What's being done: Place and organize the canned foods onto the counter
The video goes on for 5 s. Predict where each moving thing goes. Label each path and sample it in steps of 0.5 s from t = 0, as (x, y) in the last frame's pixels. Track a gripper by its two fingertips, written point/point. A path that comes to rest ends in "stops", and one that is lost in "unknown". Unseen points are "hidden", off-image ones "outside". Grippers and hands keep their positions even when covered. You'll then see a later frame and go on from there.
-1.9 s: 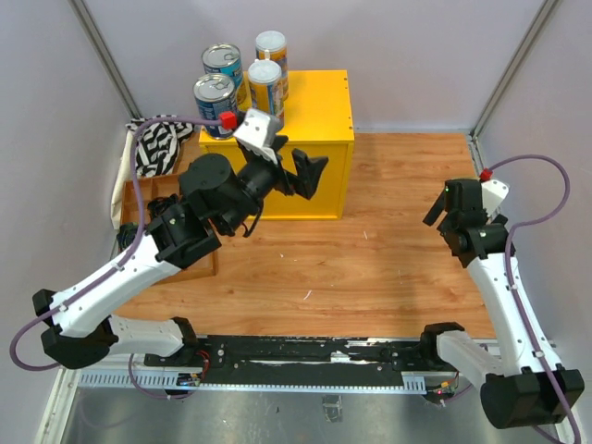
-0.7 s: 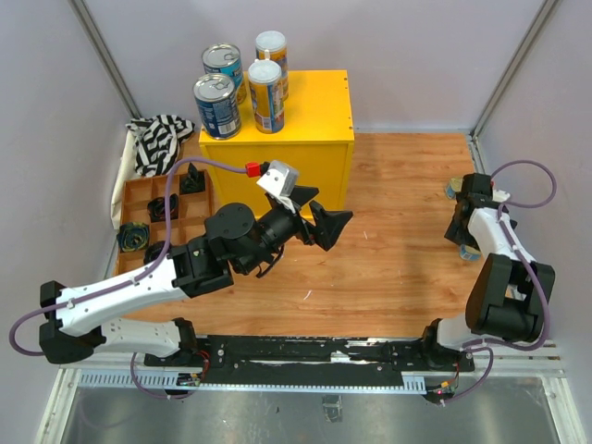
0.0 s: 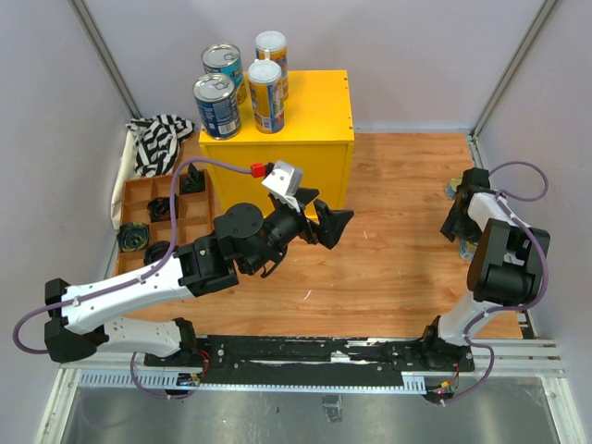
rectangular blue tin with gold lid: (476, 248) (467, 239) (457, 235) (423, 232) (389, 235) hidden (360, 176) (336, 154) (335, 123) (332, 119) (330, 117)
robot's left gripper: (319, 192)/(352, 210) (318, 194)/(352, 212) (319, 201)/(353, 219) (309, 209)/(343, 226) (299, 224)/(331, 239) (286, 229)/(317, 241) (282, 228)/(314, 239) (283, 228)/(316, 240) stops
robot's right gripper: (455, 241)/(486, 254) (452, 239)/(475, 249) (446, 240)/(464, 248) (417, 242)/(435, 246) (382, 249)/(402, 248) (367, 240)/(387, 236) (354, 199)/(377, 193) (332, 174)/(355, 166) (330, 145)/(353, 138) (323, 140)/(346, 133) (321, 133)/(348, 125)

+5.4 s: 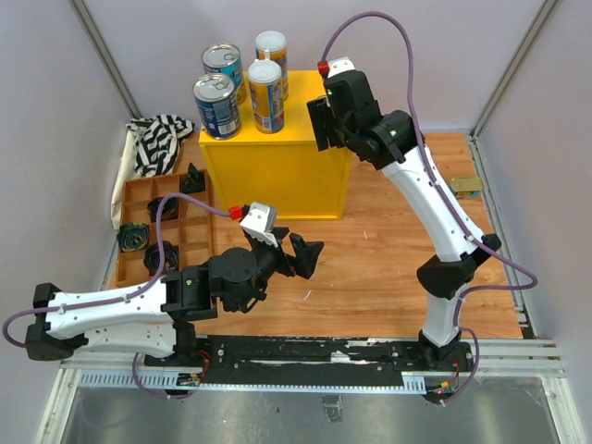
rectangular blue tin with gold lid: (327, 116) (332, 114) (334, 111) (345, 103) (338, 101) (333, 100) stops
robot's left gripper: (289, 229)/(322, 241) (291, 231)/(324, 242) (292, 231)/(325, 242) (292, 231)/(325, 242) (296, 230)/(330, 241) (302, 231)/(336, 242) (305, 233)/(339, 243) (305, 232)/(339, 242) (304, 229)/(338, 239) stops
robot's right gripper: (323, 134)/(352, 125) (332, 134)/(361, 125) (329, 128)/(353, 118) (342, 121)/(363, 108) (333, 121)/(349, 106) (323, 117)/(341, 97) (325, 117)/(348, 95) (329, 115)/(355, 92) (336, 125)/(362, 109) (346, 119)/(354, 118) (345, 111)/(352, 111)

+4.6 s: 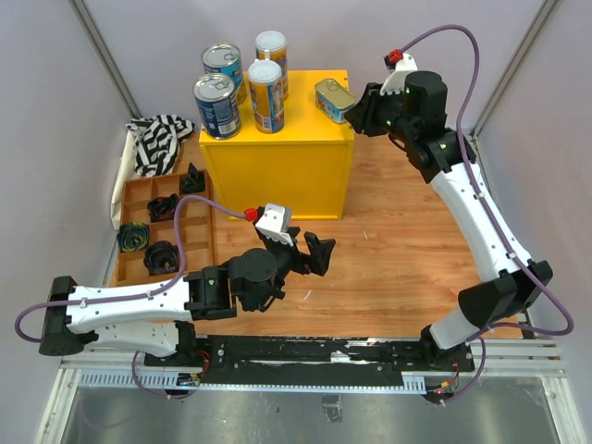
rectangular blue tin with gold lid: (335, 101) (333, 98) (328, 93) (325, 92) (324, 92) (324, 92) (324, 92) (324, 91) stops
robot's right gripper: (345, 115)/(353, 114) (347, 108)/(354, 108) (347, 97)/(353, 98) (350, 87)/(356, 87) (358, 89)/(365, 90) (341, 107)/(348, 107) (325, 117)/(332, 116) (323, 107)/(330, 107) (327, 100)/(334, 99) (328, 101)/(337, 100) (381, 134)/(409, 137)

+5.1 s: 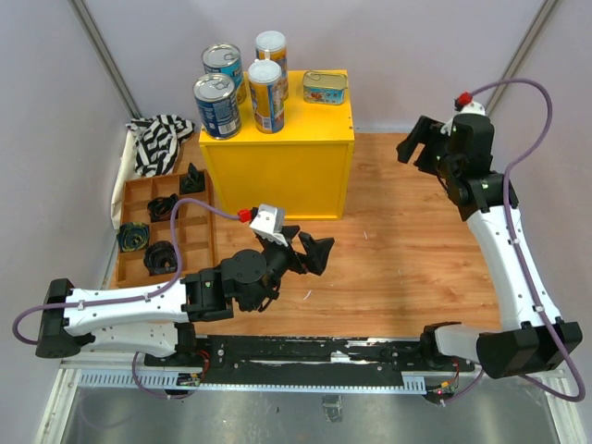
rectangular blue tin with gold lid: hidden (464, 188) (464, 188) (464, 188) (464, 188) (461, 190) (451, 196) (409, 202) (366, 197) (341, 171) (328, 147)
robot's left gripper: (300, 227)/(332, 237) (298, 226)/(329, 238) (301, 223)/(329, 236) (304, 220)/(330, 233) (305, 220)/(330, 232) (305, 220)/(330, 232) (294, 219)/(319, 230) (287, 226)/(311, 235) (283, 229)/(307, 236) (283, 225)/(307, 231) (282, 223)/(305, 229)
robot's right gripper: (399, 146)/(427, 155) (434, 170)/(452, 194) (446, 178)/(461, 203) (451, 180)/(464, 204) (451, 177)/(465, 200) (455, 183)/(464, 200) (447, 193)/(457, 206) (387, 208)/(405, 214) (354, 217)/(372, 212) (334, 190)/(353, 177) (320, 167)/(339, 154)

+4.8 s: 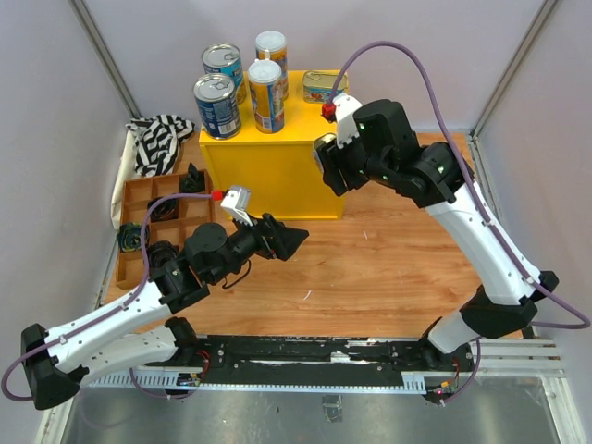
rectangular blue tin with gold lid: (329, 155) (326, 131) hidden hidden (331, 124) (329, 124) (327, 124) (322, 125) (317, 125) stops
robot's left gripper: (283, 224)/(306, 230) (282, 222)/(304, 228) (281, 223)/(303, 229) (281, 224)/(304, 229) (281, 224)/(304, 229) (281, 223)/(304, 228) (282, 222)/(304, 227) (279, 207)/(301, 212) (279, 184)/(307, 187) (287, 160)/(313, 161) (298, 144)/(321, 144)
robot's right gripper: (325, 178)/(344, 164) (319, 153)/(341, 142) (323, 138)/(346, 135) (323, 131)/(345, 129) (315, 127)/(342, 125) (315, 128)/(342, 126) (315, 131)/(341, 130) (307, 134)/(333, 132) (299, 133)/(323, 130) (319, 118)/(341, 117) (341, 100)/(353, 101)

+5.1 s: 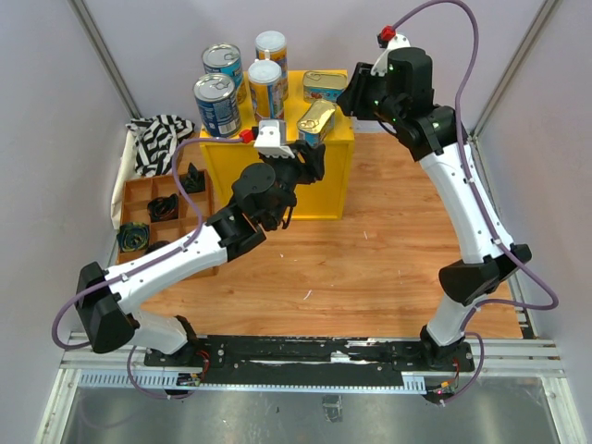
rectangular blue tin with gold lid: (316, 122) (316, 122) (315, 121) (314, 119) (315, 118) (318, 118) (321, 117) (323, 115) (325, 114) stops
robot's left gripper: (300, 143)/(322, 143) (300, 138)/(323, 138) (293, 133)/(316, 133) (291, 131)/(314, 130) (290, 128)/(312, 128) (293, 125)/(316, 125) (297, 122)/(320, 123) (296, 119)/(320, 120) (297, 119)/(320, 120) (299, 116)/(322, 117) (299, 113)/(322, 114)
robot's right gripper: (338, 99)/(350, 100) (331, 99)/(341, 100) (330, 100)/(337, 100) (332, 100)/(336, 100) (335, 104)/(339, 104) (340, 107)/(344, 107) (343, 111)/(347, 111) (343, 110)/(347, 110) (345, 101)/(349, 102) (346, 95)/(350, 96) (343, 93)/(347, 94)

